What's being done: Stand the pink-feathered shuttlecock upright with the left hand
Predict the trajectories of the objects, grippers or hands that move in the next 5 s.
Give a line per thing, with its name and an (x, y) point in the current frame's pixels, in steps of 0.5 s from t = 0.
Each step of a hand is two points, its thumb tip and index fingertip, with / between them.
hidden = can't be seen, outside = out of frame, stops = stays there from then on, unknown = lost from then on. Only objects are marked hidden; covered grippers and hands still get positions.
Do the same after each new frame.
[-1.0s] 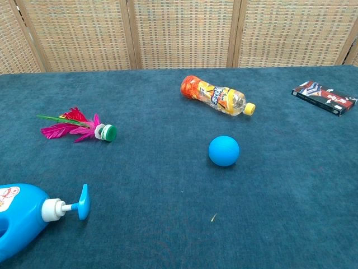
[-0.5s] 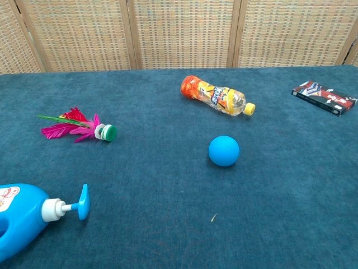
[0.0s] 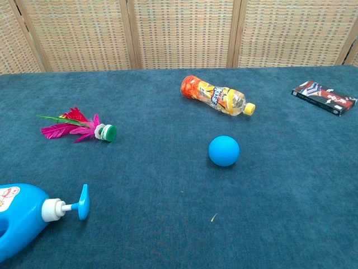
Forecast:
pink-feathered shuttlecock: (81, 127) (81, 127) (81, 127) (81, 127) (81, 127) (81, 127) (79, 126) (70, 116) (60, 94) (55, 79) (57, 82)
left robot hand: outside outside (0, 101)/(5, 86) (8, 117)/(22, 100) (26, 124)/(36, 109) (37, 125)/(44, 114) (45, 119)/(49, 114) (42, 100)/(43, 97) (36, 74)/(38, 70) (32, 56)/(33, 52) (34, 59)/(36, 56)

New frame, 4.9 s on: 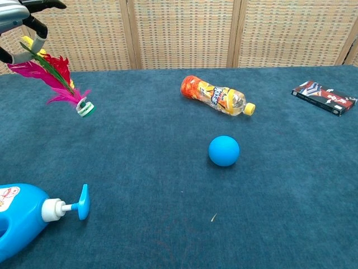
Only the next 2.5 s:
pink-feathered shuttlecock: (56, 78) (62, 97) (72, 104) (78, 105) (86, 106) (85, 106)
left robot hand: (32, 55)/(34, 52) (42, 73)/(44, 71) (51, 84)/(53, 81) (50, 81)/(90, 55) (42, 50)/(85, 1) outside

